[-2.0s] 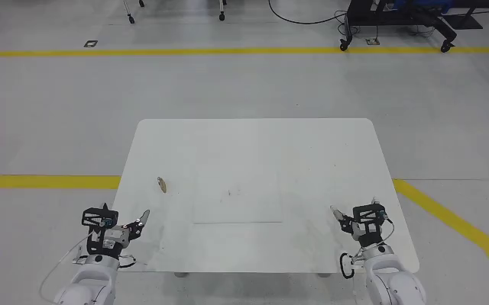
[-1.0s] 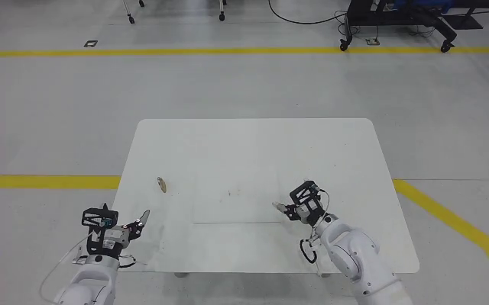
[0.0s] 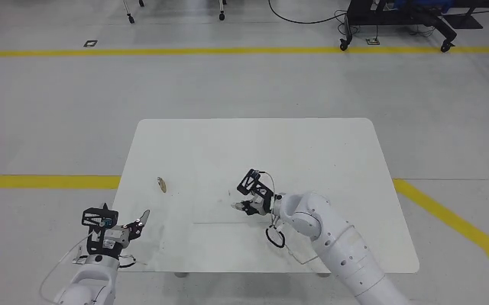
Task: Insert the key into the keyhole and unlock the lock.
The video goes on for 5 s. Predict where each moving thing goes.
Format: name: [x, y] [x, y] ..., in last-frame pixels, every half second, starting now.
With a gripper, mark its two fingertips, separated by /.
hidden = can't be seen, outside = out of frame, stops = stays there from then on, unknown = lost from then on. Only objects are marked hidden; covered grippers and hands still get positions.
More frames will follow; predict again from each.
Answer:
small silver key: [229, 193] [229, 193] [235, 191] [250, 184] [267, 178] [274, 178] [274, 178] [274, 178] [253, 185] [231, 200] [217, 212]
robot's left gripper: [103, 206]/[152, 213] [103, 206]/[152, 213] [103, 206]/[152, 213] [103, 206]/[152, 213] [103, 206]/[152, 213] [103, 206]/[152, 213] [147, 208]/[177, 225] [199, 225]/[199, 240] [203, 226]/[193, 245] [206, 225]/[199, 248] [207, 224]/[204, 240]
robot's right gripper: [231, 208]/[247, 186] [223, 201]/[234, 189] [226, 194]/[229, 191] [235, 182]/[235, 182] [269, 177]/[269, 177] [275, 178]/[275, 178] [275, 178]/[275, 178] [275, 178]/[275, 178] [257, 187]/[257, 187] [234, 191]/[234, 191] [219, 213]/[219, 213]

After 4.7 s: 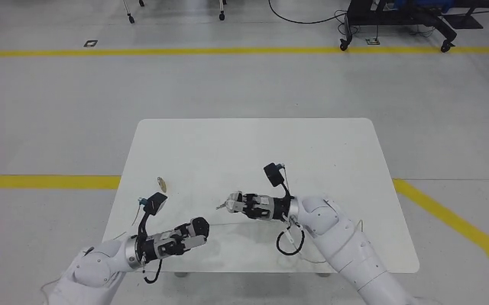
small silver key: [222, 206] [214, 216] [209, 222] [209, 223] [210, 225] [214, 228] [215, 227] [224, 217] [237, 203] stops
robot's left gripper: [207, 225]/[202, 242] [206, 222]/[203, 238] [206, 223]/[206, 228] [208, 224]/[208, 224] [208, 227]/[208, 228] [213, 231]/[213, 231] [212, 231]/[213, 231] [188, 213]/[191, 228] [136, 202]/[165, 207] [143, 189]/[179, 186] [155, 183]/[170, 181]
robot's right gripper: [226, 203]/[226, 203] [213, 217]/[213, 217] [210, 219]/[210, 218] [211, 221]/[211, 221] [217, 228]/[217, 215] [216, 234]/[216, 226] [216, 232]/[216, 231] [227, 215]/[227, 214] [240, 203]/[240, 202] stops

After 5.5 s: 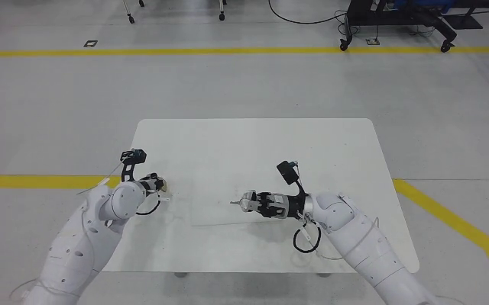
small silver key: [237, 203] [237, 203] [234, 204] [231, 205] [213, 223] [209, 216] [210, 217] [222, 194] [230, 177] [219, 191] [213, 201]
brass padlock: [162, 185] [175, 181] [189, 185] [201, 188] [210, 189] [211, 191] [213, 189] [216, 199] [217, 207] [212, 207] [207, 206]
robot's left gripper: [160, 180]/[161, 179] [174, 176]/[174, 176] [198, 187]/[198, 187] [199, 182]/[199, 182] [208, 183]/[208, 183] [209, 188]/[209, 188] [209, 189]/[209, 189] [212, 193]/[212, 193] [213, 205]/[213, 206] [211, 199]/[211, 199] [212, 195]/[212, 195]
robot's right gripper: [240, 203]/[240, 202] [240, 203]/[240, 202] [240, 203]/[240, 202] [234, 205]/[234, 205] [216, 222]/[216, 222] [212, 214]/[212, 214] [213, 216]/[213, 216] [241, 178]/[241, 177] [233, 177]/[233, 177] [220, 189]/[220, 189] [212, 203]/[212, 203]

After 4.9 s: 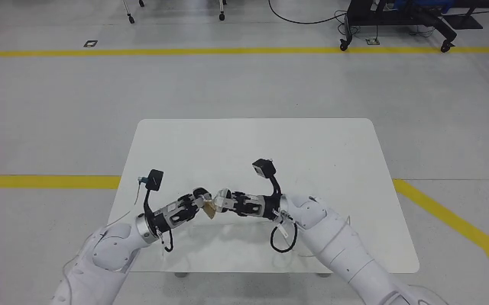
small silver key: [211, 201] [221, 199] [232, 197] [237, 198] [234, 204] [234, 205] [231, 209] [230, 214] [230, 217] stops
brass padlock: [208, 207] [205, 204] [203, 201] [204, 199] [208, 199] [213, 202] [215, 203] [217, 206] [219, 209] [221, 212] [222, 213]
robot's left gripper: [211, 194]/[211, 195] [214, 195]/[214, 195] [207, 191]/[207, 191] [212, 193]/[212, 193] [216, 195]/[216, 195] [217, 196]/[217, 195] [218, 197]/[218, 196] [223, 204]/[223, 204] [224, 205]/[224, 204] stops
robot's right gripper: [215, 200]/[214, 200] [213, 207]/[212, 206] [243, 196]/[243, 195] [243, 196]/[243, 196] [237, 200]/[237, 199] [235, 207]/[235, 206] [232, 209]/[233, 208] [235, 221]/[235, 220] [232, 225]/[232, 225] stops

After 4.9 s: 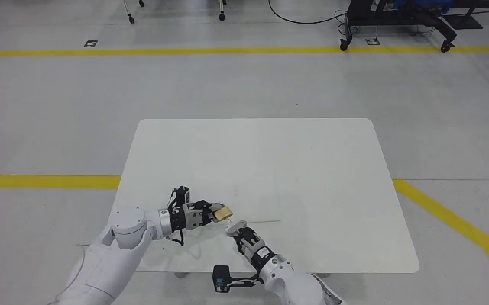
robot's left gripper: [225, 208]/[225, 207] [225, 209]/[225, 208] [227, 211]/[227, 211] [228, 214]/[228, 214] [228, 215]/[228, 215] [227, 218]/[227, 217] [231, 212]/[231, 211] [230, 208]/[230, 208] [234, 211]/[234, 211] stops
robot's right gripper: [231, 225]/[231, 224] [230, 225]/[230, 225] [231, 225]/[231, 225] [231, 224]/[231, 224] [233, 229]/[232, 219] [232, 232]/[242, 206] [227, 241]/[255, 199] [226, 223]/[257, 188] [224, 211]/[224, 211] [216, 216]/[216, 215] [215, 215]/[215, 215]

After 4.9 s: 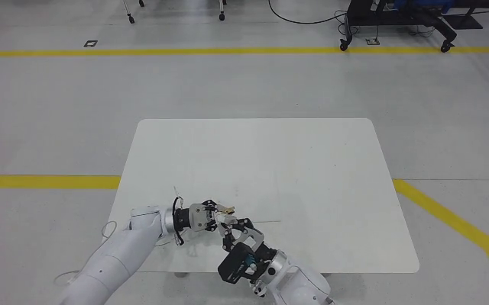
small silver key: [227, 215] [226, 215] [227, 215] [227, 215] [226, 213] [225, 212] [222, 205] [219, 201] [216, 201] [213, 198] [209, 195]
brass padlock: [225, 210] [225, 210] [226, 210] [225, 210] [223, 209] [221, 207] [218, 201] [215, 197] [213, 196] [210, 194] [206, 191]
robot's left gripper: [235, 212]/[235, 211] [234, 212]/[234, 211] [234, 212]/[234, 212] [236, 212]/[236, 212] [234, 211]/[234, 211] [230, 207]/[230, 207] [227, 195]/[227, 195] [224, 192]/[224, 192] [223, 193]/[223, 193] [221, 192]/[220, 192] [212, 184]/[212, 184]
robot's right gripper: [215, 215]/[215, 215] [214, 215]/[214, 215] [215, 210]/[215, 210] [214, 208]/[214, 208] [213, 208]/[213, 208] [220, 210]/[220, 209] [224, 203]/[224, 202] [212, 208]/[212, 208] [204, 206]/[204, 206] [202, 205]/[202, 204] [207, 217]/[207, 217]

